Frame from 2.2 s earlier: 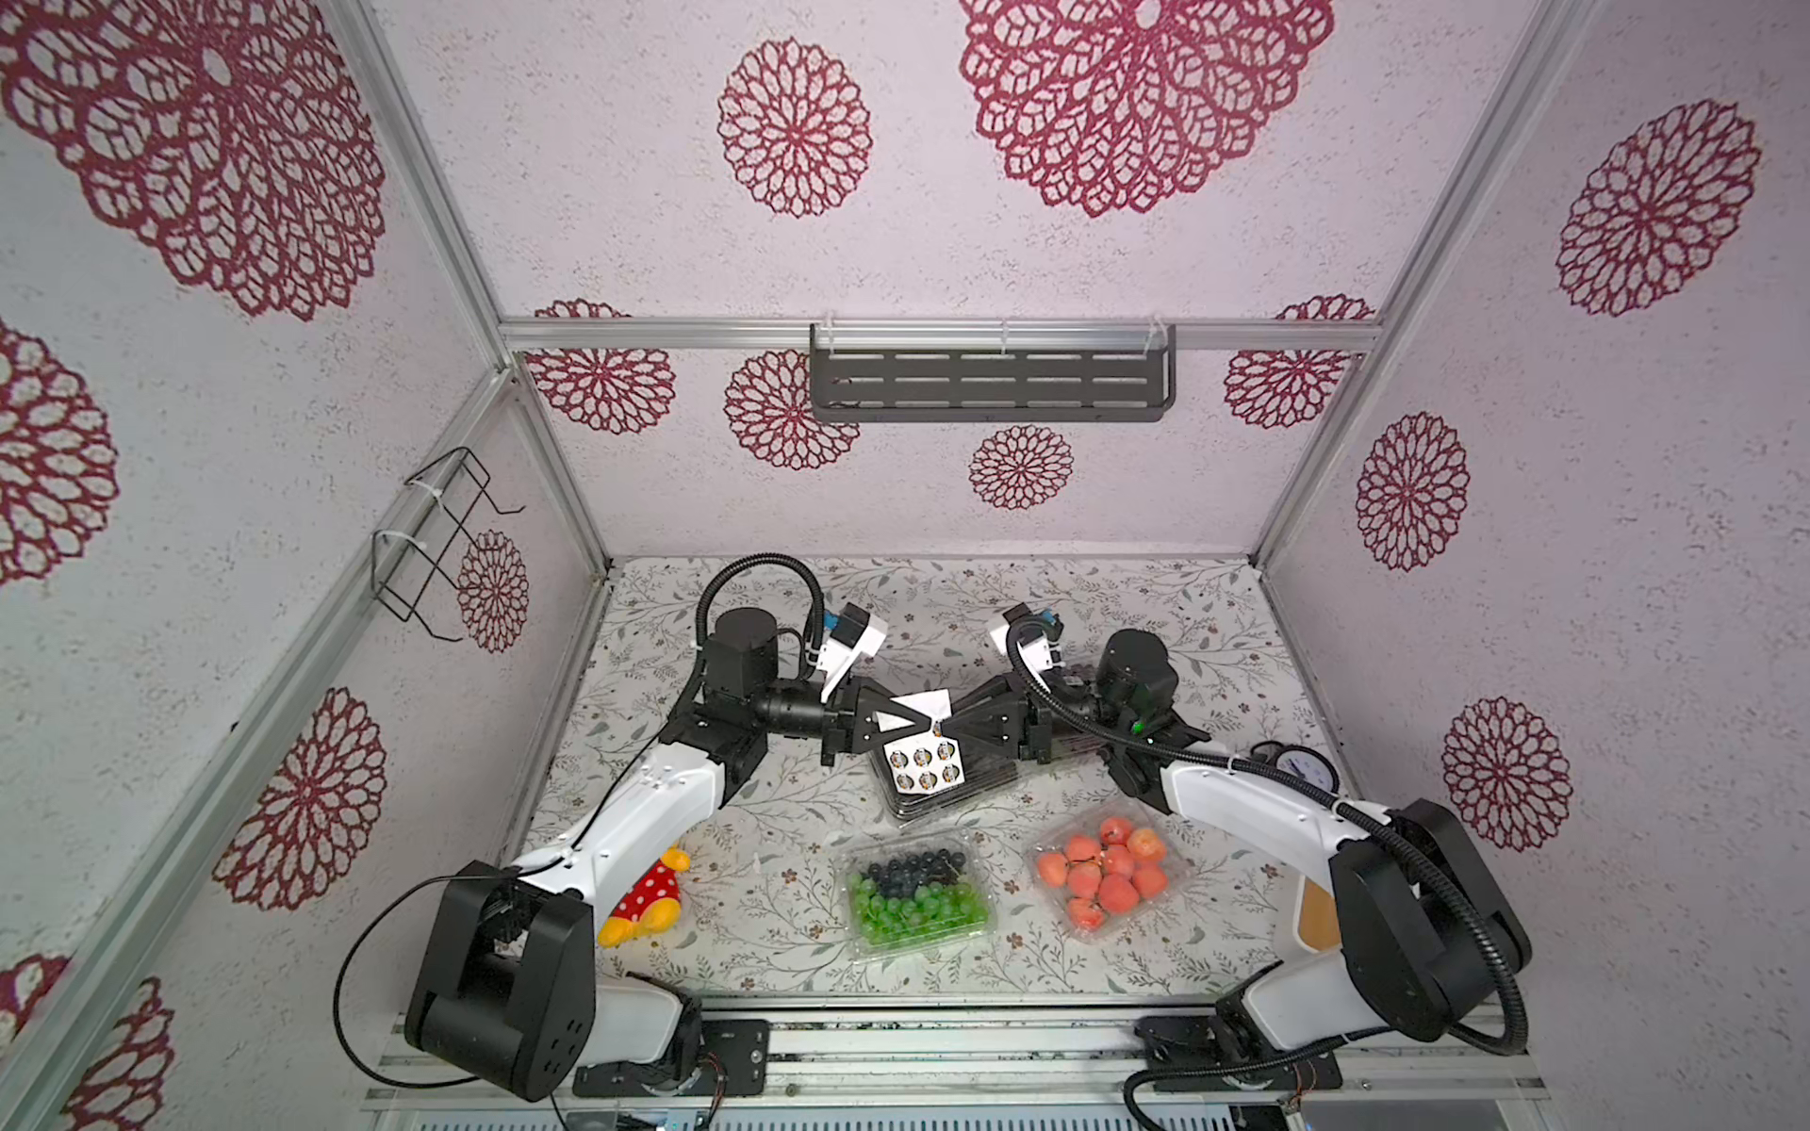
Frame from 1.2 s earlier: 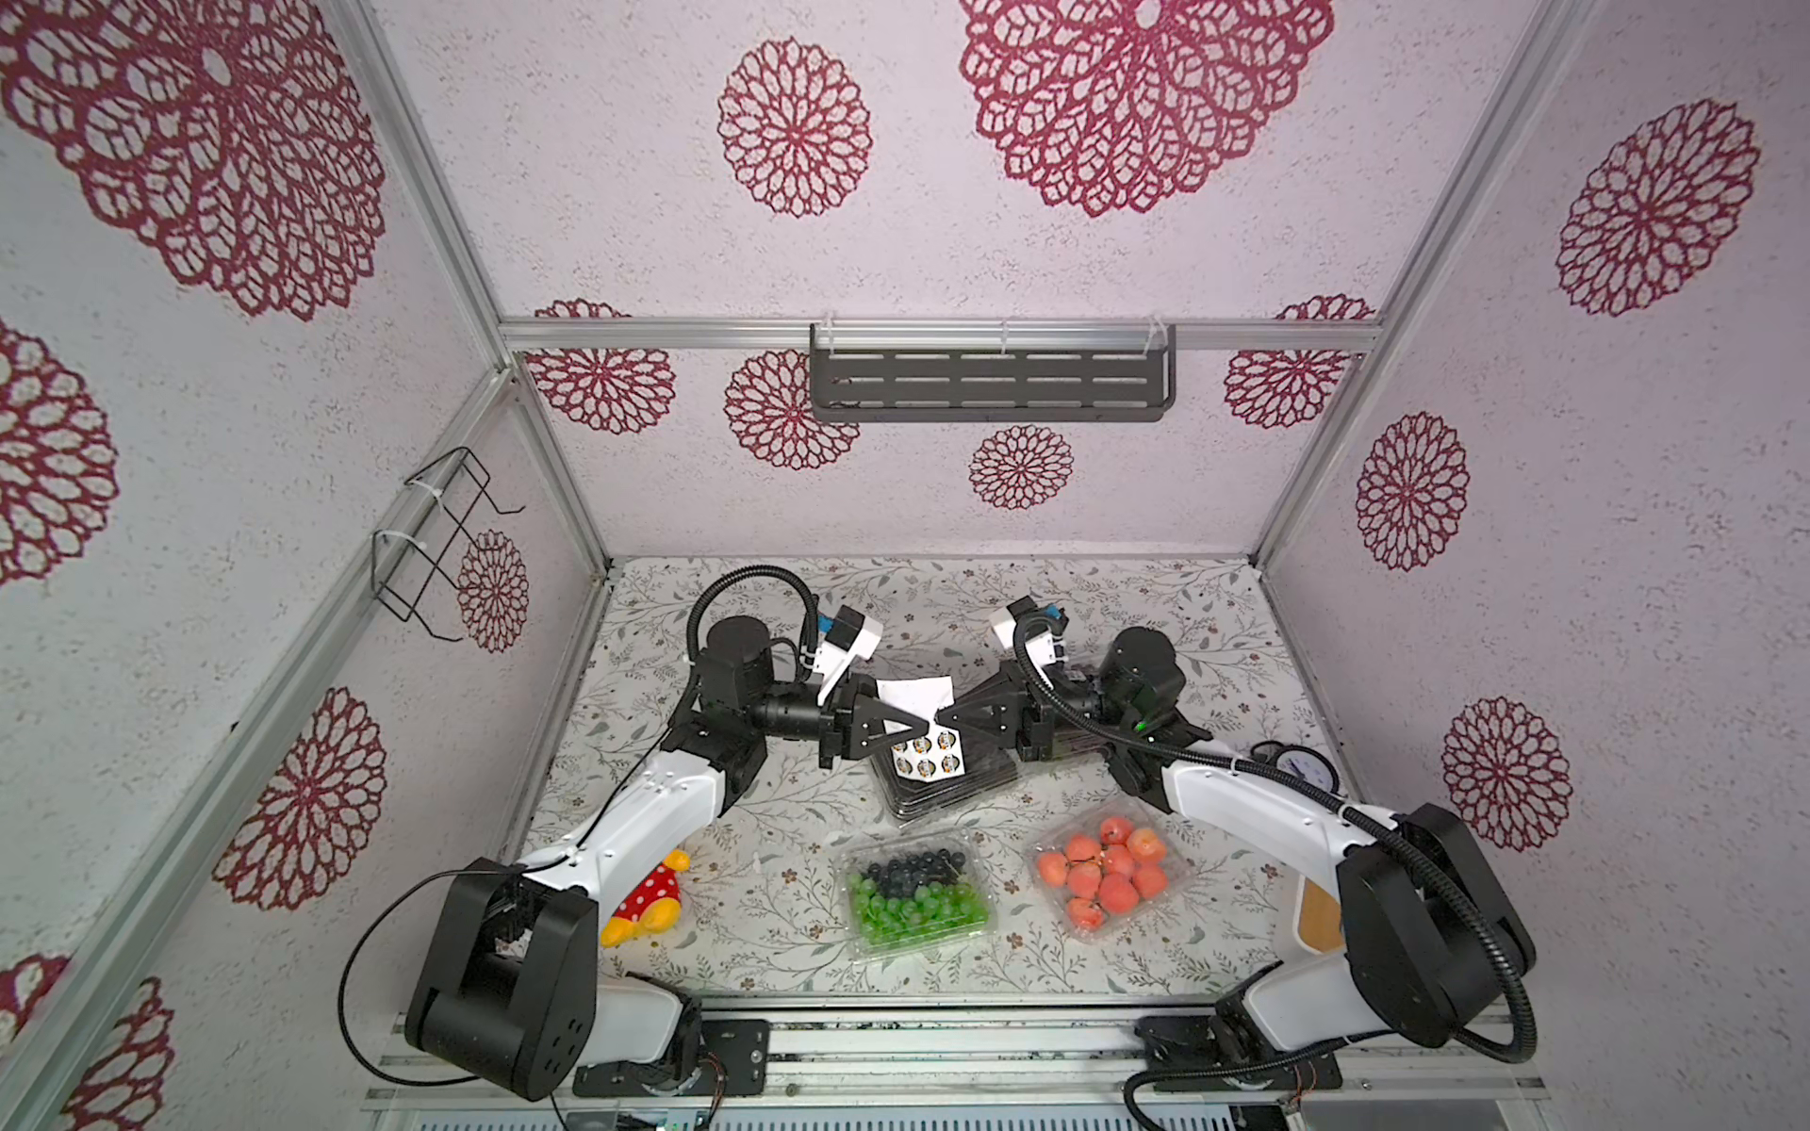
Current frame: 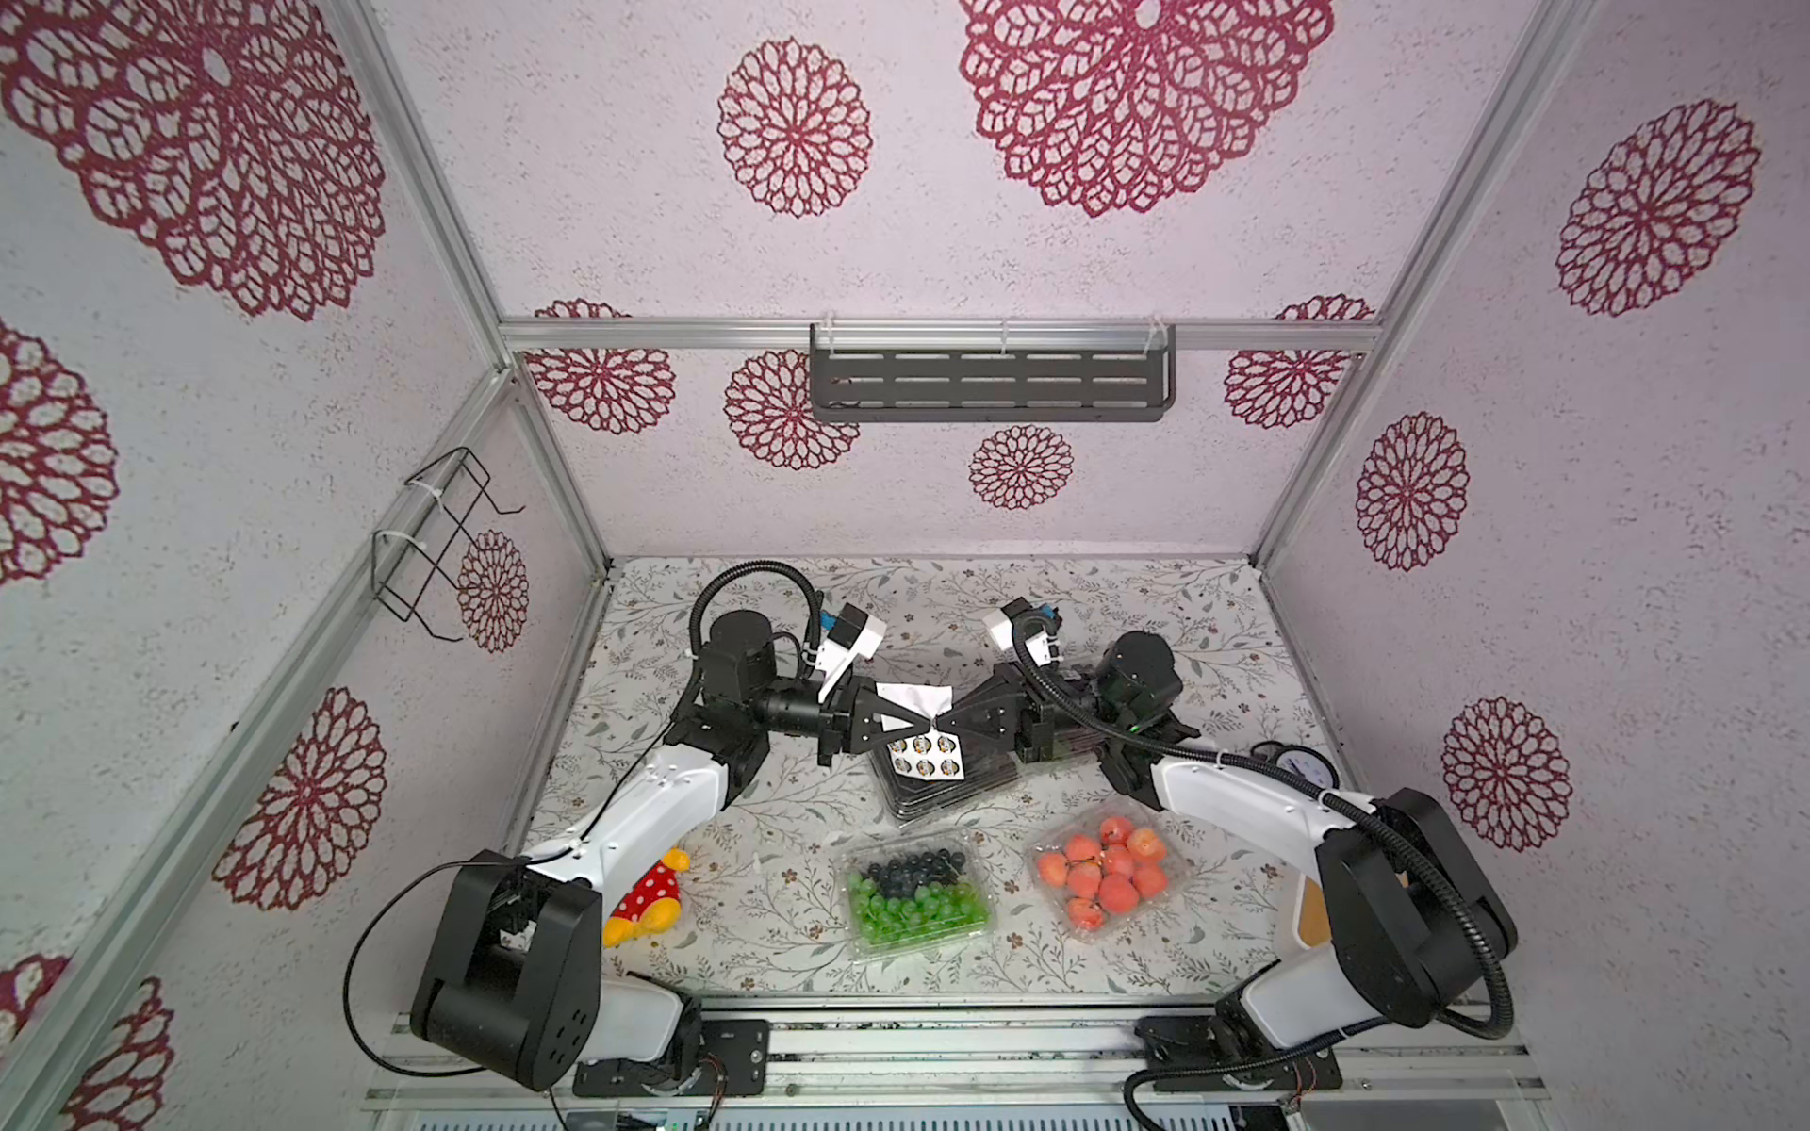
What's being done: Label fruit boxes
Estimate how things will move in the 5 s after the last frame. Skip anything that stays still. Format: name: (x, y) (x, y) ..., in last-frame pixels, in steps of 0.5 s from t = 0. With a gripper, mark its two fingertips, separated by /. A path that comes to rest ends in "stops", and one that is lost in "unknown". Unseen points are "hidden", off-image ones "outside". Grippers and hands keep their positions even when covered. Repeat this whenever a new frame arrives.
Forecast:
white sticker sheet with round labels: (919, 732) (919, 729) (919, 729) (919, 729) (919, 731) (919, 732) (919, 734) (919, 728) (915, 707) (910, 695) (908, 693)
robot's left gripper: (928, 725)/(928, 726) (929, 724)/(929, 725) (929, 724)/(929, 725) (928, 724)/(927, 726) (927, 726)/(927, 728) (927, 728)/(927, 729) (928, 728)/(928, 729) (927, 723)/(927, 724) (921, 696)/(921, 697) stops
robot's right gripper: (936, 724)/(936, 724) (936, 724)/(936, 723) (937, 726)/(934, 719) (946, 717)/(944, 713) (944, 717)/(944, 716) (939, 722)/(938, 722) (935, 725)/(935, 724) (942, 722)/(938, 704) (945, 706)/(964, 683) (919, 719)/(941, 699) (917, 701)/(935, 684)

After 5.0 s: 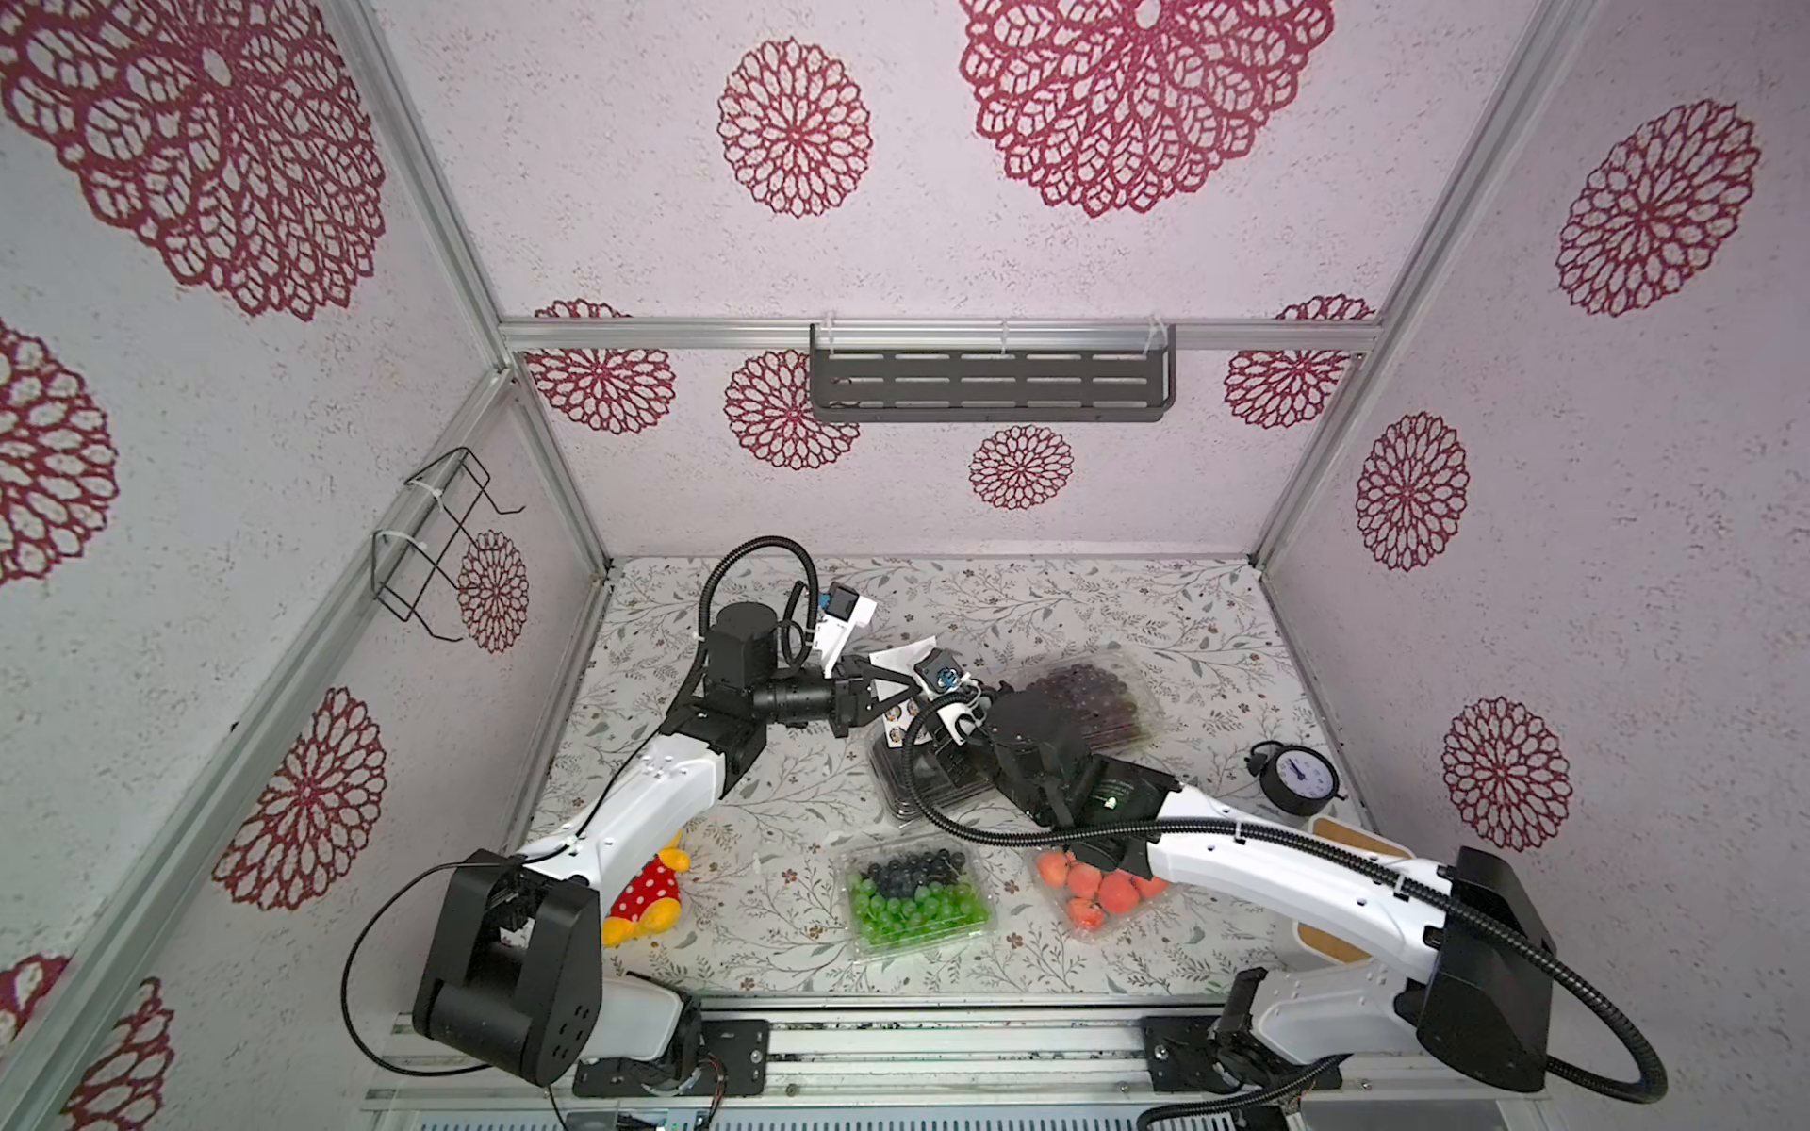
white sticker sheet with round labels: (908, 693) (908, 690) (908, 698) (910, 698) (911, 712) (914, 722) (914, 724) (916, 727) stops
robot's left gripper: (918, 686)/(918, 686) (916, 685)/(916, 686) (916, 692)/(916, 693) (917, 693)/(917, 694) (920, 707)/(921, 708) (924, 721)/(924, 722) (924, 722)/(924, 723) (925, 723)/(925, 724) (926, 724)/(926, 725) (929, 730)/(929, 731) (928, 739)/(928, 740)
robot's right gripper: (917, 701)/(935, 684) (921, 692)/(927, 687) (932, 677)/(933, 676) (961, 669)/(977, 656) (942, 705)/(953, 681) (944, 699)/(946, 689) (942, 705)/(942, 702) (942, 707)/(942, 706) (944, 713)/(944, 712) stops

